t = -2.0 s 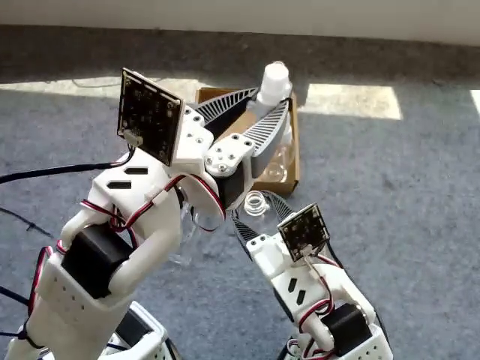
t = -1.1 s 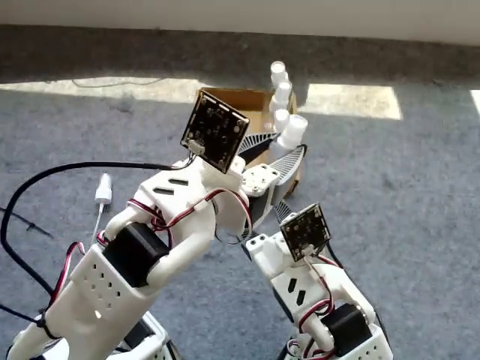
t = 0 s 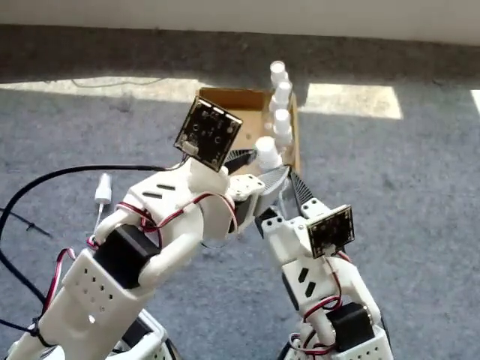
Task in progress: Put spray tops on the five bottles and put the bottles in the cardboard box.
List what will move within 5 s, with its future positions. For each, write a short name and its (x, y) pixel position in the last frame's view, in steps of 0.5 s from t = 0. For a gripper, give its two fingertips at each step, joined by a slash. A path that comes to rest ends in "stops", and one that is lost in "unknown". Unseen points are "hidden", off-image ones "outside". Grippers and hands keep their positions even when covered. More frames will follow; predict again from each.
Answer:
white spray top: (269, 165) (268, 175) (267, 172) (266, 168) (244, 125) (192, 62) (212, 62) (210, 66) (211, 65) (212, 66) (211, 69)
clear plastic bottle: (275, 201) (269, 201) (268, 198) (266, 194) (248, 153) (203, 92) (214, 95) (214, 97) (214, 97) (215, 98) (216, 101)
left gripper: (257, 151)/(289, 166) (238, 132)/(273, 152) (203, 139)/(240, 154) (153, 145)/(191, 157) (126, 171)/(164, 176) (121, 176)/(157, 178) stops
right gripper: (255, 202)/(288, 169) (243, 195)/(277, 167) (242, 188)/(277, 165) (240, 179)/(277, 161) (221, 138)/(257, 123) (177, 79)/(209, 65) (193, 78)/(227, 73) (193, 82)/(227, 75) (194, 81)/(227, 75) (195, 82)/(227, 76) (196, 86)/(227, 79)

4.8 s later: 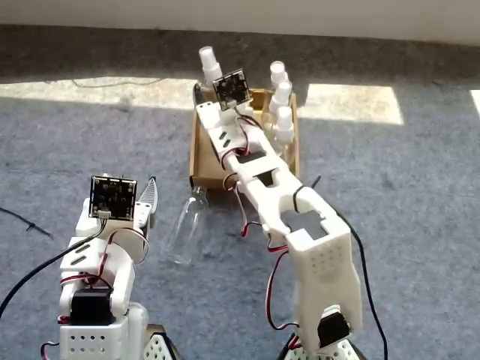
white spray top: (211, 68) (211, 71) (215, 70) (214, 75) (212, 75) (211, 74) hidden hidden hidden hidden (220, 85)
clear plastic bottle: (216, 100) (217, 102) (219, 102) (219, 106) (217, 106) (216, 106) hidden hidden hidden hidden (220, 115)
left gripper: (121, 175)/(154, 177) (121, 175)/(154, 177) (121, 175)/(154, 177) (121, 175)/(154, 177) (121, 175)/(154, 177) (121, 175)/(154, 177) (121, 175)/(154, 177) (113, 175)/(144, 177) (73, 175)/(93, 176) (32, 175)/(43, 174) (0, 176)/(4, 174)
right gripper: (196, 85)/(227, 78) (197, 88)/(227, 81) (199, 88)/(229, 81) (197, 88)/(229, 82) (194, 89)/(231, 83) (191, 83)/(235, 75) (188, 64)/(241, 53) (185, 61)/(243, 48) (181, 118)/(233, 105) (177, 174)/(222, 163) (174, 220)/(213, 210)

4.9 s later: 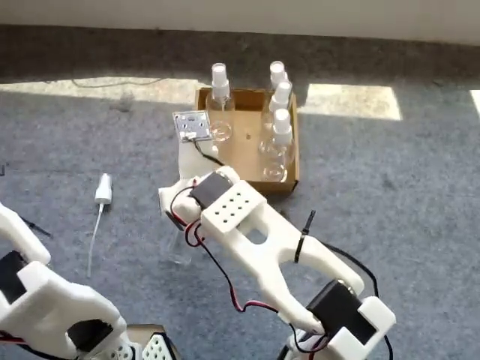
clear plastic bottle: (188, 226) (190, 227) (191, 227) (192, 228) (205, 263) (364, 195) hidden hidden hidden hidden hidden
left gripper: (0, 175)/(3, 173) (0, 177)/(9, 175) (0, 178)/(15, 177) (0, 180)/(21, 178) (0, 180)/(21, 178) (4, 175)/(38, 172) (59, 173)/(94, 176) (72, 184)/(109, 189) (85, 196)/(125, 202) stops
right gripper: (174, 220)/(214, 209) (176, 223)/(212, 214) (179, 226)/(210, 219) (181, 229)/(208, 223) (189, 259)/(215, 247) (347, 193)/(378, 189) (373, 208)/(402, 210) (380, 202)/(409, 206) (387, 196)/(416, 202) (383, 190)/(415, 196) (378, 187)/(410, 193)

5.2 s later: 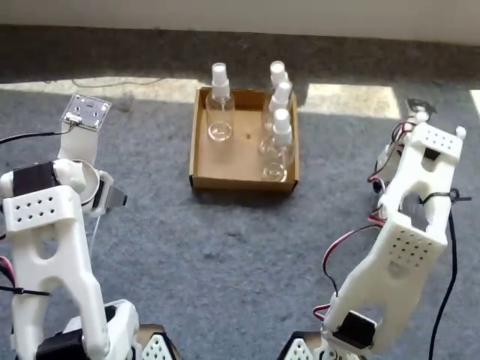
clear plastic bottle: hidden hidden hidden hidden hidden hidden hidden hidden (288, 206) (240, 218) (220, 221)
white spray top: (101, 206) (101, 206) (101, 206) (101, 206) (101, 206) (101, 206) (101, 206) (93, 198) (76, 183) hidden (152, 125)
left gripper: (86, 196)/(125, 202) (86, 196)/(125, 202) (86, 196)/(125, 202) (86, 194)/(125, 200) (84, 183)/(123, 186) (83, 171)/(121, 172) (91, 182)/(123, 183) (86, 183)/(110, 185) (69, 169)/(88, 172) (77, 143)/(99, 149) (144, 99)/(172, 103)
right gripper: (376, 189)/(407, 196) (376, 184)/(408, 191) (376, 179)/(408, 186) (376, 174)/(407, 181) (372, 172)/(405, 177) (369, 170)/(402, 173) (354, 200)/(387, 201) (328, 206)/(360, 201) (270, 206)/(301, 192) (216, 202)/(244, 187) (195, 214)/(219, 195)

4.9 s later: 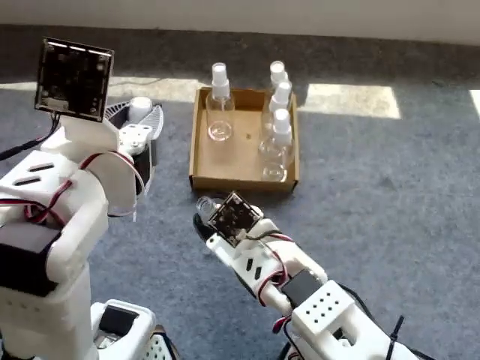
clear plastic bottle: (221, 222) (218, 219) (218, 218) (220, 217) (227, 211) (227, 211) (227, 211) (227, 211) (228, 211) (236, 206) (240, 200)
white spray top: (139, 128) (189, 117) (190, 117) (204, 118) (216, 135) (222, 161) (220, 171) (218, 182) (219, 188) (229, 180) (233, 174)
left gripper: (131, 102)/(160, 106) (182, 92)/(208, 95) (181, 92)/(209, 95) (195, 92)/(223, 96) (208, 111)/(234, 115) (213, 139)/(237, 142) (199, 139)/(227, 144) (185, 139)/(216, 146) (187, 149)/(220, 158) (194, 160)/(227, 170) (164, 158)/(200, 165)
right gripper: (196, 215)/(220, 196) (194, 210)/(218, 191) (195, 209)/(218, 191) (197, 207)/(220, 189) (204, 203)/(229, 184) (204, 203)/(229, 184) (204, 203)/(229, 184) (204, 202)/(229, 184) (204, 203)/(229, 184) (214, 198)/(240, 180) (218, 192)/(245, 177)

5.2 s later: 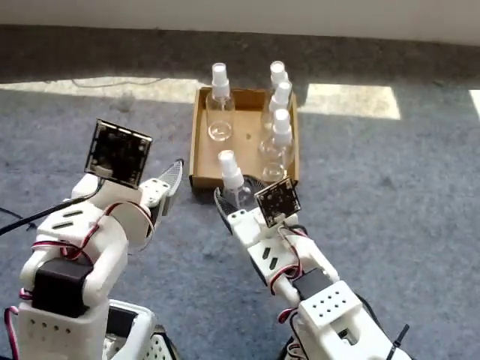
clear plastic bottle: (239, 200) (222, 133) (190, 157) (209, 182) (221, 185) (212, 204) (214, 211) (214, 218) stops
white spray top: (232, 174) (211, 96) (172, 124) (207, 159) (222, 158) (209, 176) (211, 183) (212, 190) (214, 195) (213, 196) (209, 195)
left gripper: (143, 155)/(181, 160) (147, 171)/(189, 188) (159, 180)/(203, 208) (162, 176)/(208, 206) (139, 175)/(195, 188) (55, 181)/(120, 166) (48, 191)/(110, 176) (56, 191)/(116, 184) (63, 190)/(122, 188) (70, 189)/(129, 190) (71, 190)/(131, 192)
right gripper: (217, 190)/(245, 176) (194, 121)/(229, 103) (161, 147)/(193, 130) (180, 159)/(211, 145) (195, 152)/(215, 141) (186, 177)/(220, 162) (190, 183)/(223, 168) (189, 188)/(224, 172) (192, 187)/(228, 165) (198, 197)/(231, 167) (203, 222)/(232, 193)

